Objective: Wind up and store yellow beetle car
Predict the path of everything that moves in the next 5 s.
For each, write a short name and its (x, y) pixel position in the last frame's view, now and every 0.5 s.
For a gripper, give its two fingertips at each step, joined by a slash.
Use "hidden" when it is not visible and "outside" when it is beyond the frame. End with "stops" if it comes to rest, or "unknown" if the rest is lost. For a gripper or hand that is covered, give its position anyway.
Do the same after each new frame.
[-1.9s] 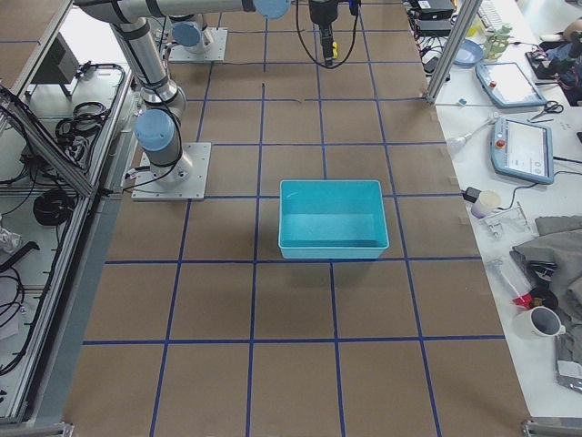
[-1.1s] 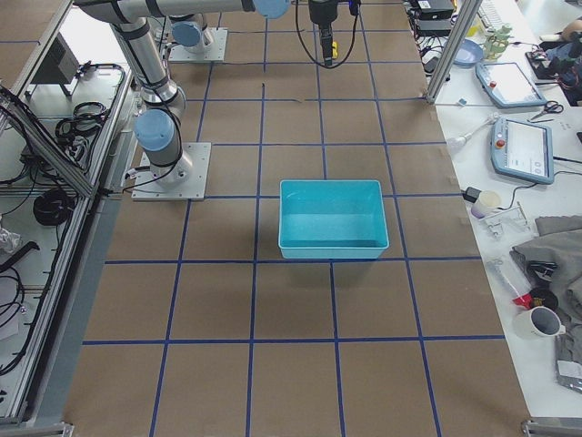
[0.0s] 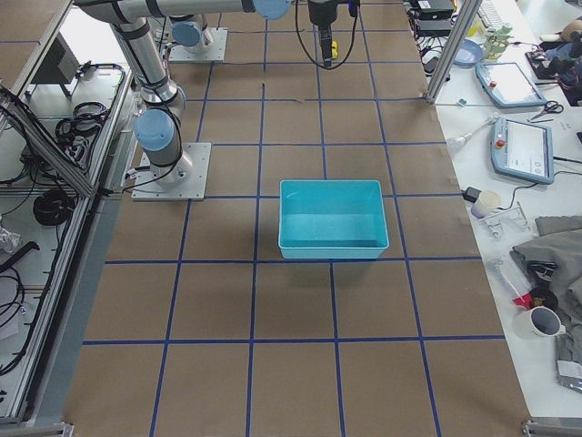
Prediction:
robot's left gripper: outside outside outside outside outside/(315, 4) (335, 14)/(318, 20) (344, 32)/(326, 35) (343, 45)/(326, 48) (342, 47)/(325, 49) stops

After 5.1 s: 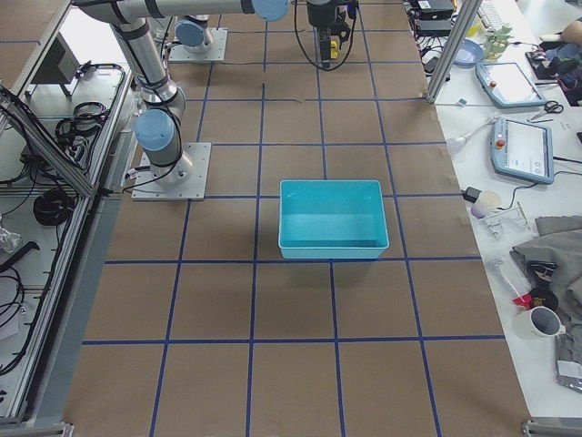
yellow beetle toy car: (334, 50) (333, 48) (333, 45) (332, 41) (332, 36) (331, 35) (332, 49) (338, 91) (343, 132) (348, 167) (349, 172)
robot's left gripper: (340, 48)/(325, 48) (337, 49)/(328, 49) (336, 46)/(328, 47) (335, 41)/(327, 41) (333, 35)/(325, 36) (333, 34)/(324, 34) (338, 30)/(320, 31) (340, 29)/(322, 30) (344, 23)/(326, 26) (339, 10)/(324, 17) outside/(321, 8)

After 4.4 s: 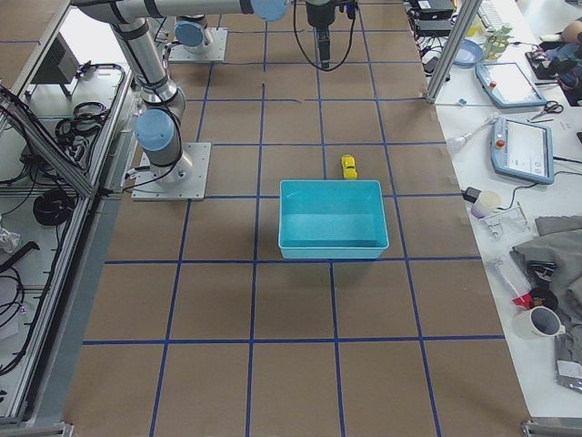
yellow beetle toy car: (348, 167) (349, 172) (350, 176) (351, 180) (351, 180) (351, 180) (351, 180) (351, 180) (356, 176) (362, 170) (370, 161)
robot's left gripper: (340, 12)/(324, 19) (330, 0)/(322, 10) outside outside outside outside outside outside stops
robot's right gripper: (324, 50)/(326, 69) (324, 50)/(326, 69) (326, 55)/(328, 73) (330, 80)/(339, 98) (331, 135)/(352, 148) (335, 165)/(360, 164) (339, 174)/(363, 169) (338, 182)/(360, 178) (344, 184)/(356, 181) (355, 164)/(367, 162) (364, 159)/(376, 158)

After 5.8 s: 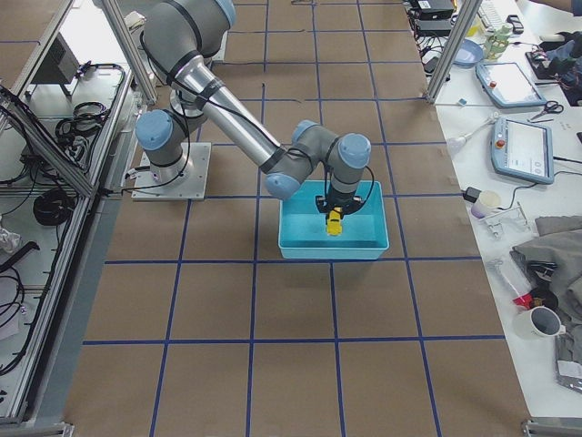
yellow beetle toy car: (334, 222) (323, 226) stops
robot's right gripper: (327, 218)/(340, 218) (313, 225)/(326, 226) (314, 212)/(342, 213) (322, 162)/(352, 165) (324, 104)/(353, 115) (309, 63)/(326, 80) (317, 48)/(322, 66) (322, 47)/(325, 65) stops

